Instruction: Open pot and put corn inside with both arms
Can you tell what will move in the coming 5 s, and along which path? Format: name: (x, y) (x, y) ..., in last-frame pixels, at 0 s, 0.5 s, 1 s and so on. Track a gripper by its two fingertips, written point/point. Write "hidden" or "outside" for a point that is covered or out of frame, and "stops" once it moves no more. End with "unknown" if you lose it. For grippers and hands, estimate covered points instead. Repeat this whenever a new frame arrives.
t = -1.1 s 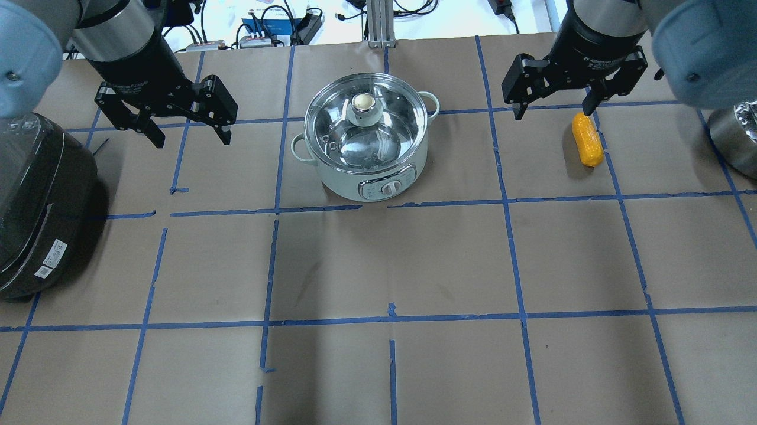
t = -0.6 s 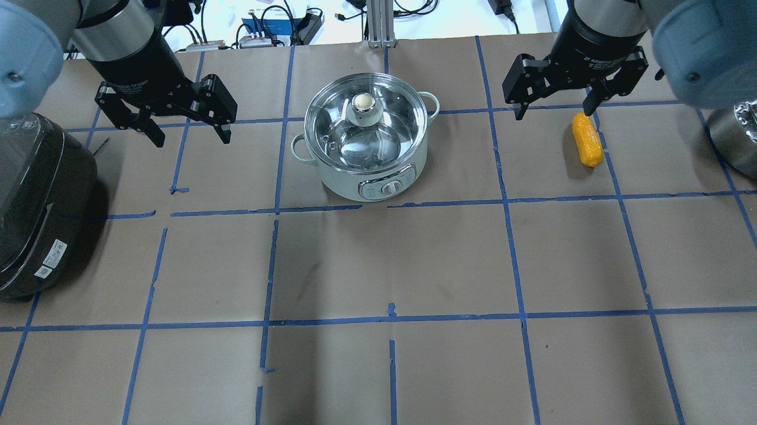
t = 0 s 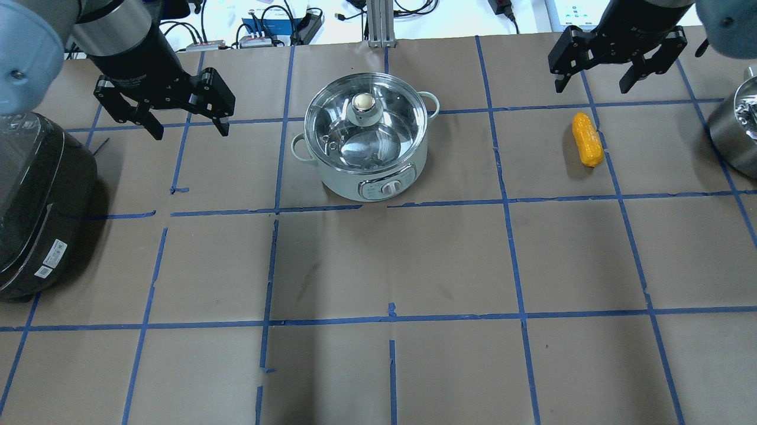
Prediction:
glass pot lid: (365, 120) (365, 120) (365, 120) (365, 120) (365, 120) (365, 120) (352, 113) (299, 90) (234, 101) (227, 127) (227, 141)
yellow corn cob: (587, 139) (587, 139) (587, 139) (587, 139) (588, 136) (575, 120) (535, 102) (488, 91) (404, 100) (367, 121) (369, 135)
robot's left gripper: (165, 135)/(225, 131) (212, 93)/(268, 91) (313, 86)/(361, 84) (331, 97)/(377, 94) (337, 103)/(383, 99) (341, 110)/(383, 107) (351, 105)/(375, 104) (278, 72)/(304, 70) (215, 88)/(239, 87) (212, 117)/(234, 116) (213, 131)/(233, 131)
robot's right gripper: (559, 87)/(618, 88) (567, 83)/(613, 82) (566, 114)/(603, 113) (566, 136)/(599, 135) (571, 138)/(592, 137) (566, 116)/(584, 116) (517, 99)/(536, 98) (478, 86)/(498, 86) (387, 94)/(406, 95) (359, 118)/(376, 119) (358, 132)/(381, 131)

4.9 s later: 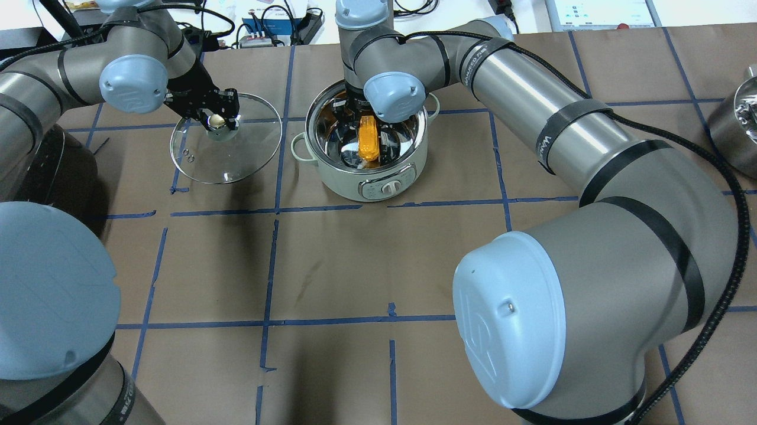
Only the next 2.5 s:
glass pot lid: (226, 138) (231, 149) (237, 156) stops
robot's left gripper: (212, 127)/(232, 127) (215, 137)/(236, 137) (200, 128)/(239, 127) (167, 111)/(214, 109) (153, 119)/(210, 118) (161, 128)/(219, 129)
robot's right gripper: (360, 132)/(379, 132) (351, 115)/(392, 113) (416, 83)/(466, 85) (483, 112)/(542, 117) (491, 98)/(555, 103) (496, 105)/(559, 103)

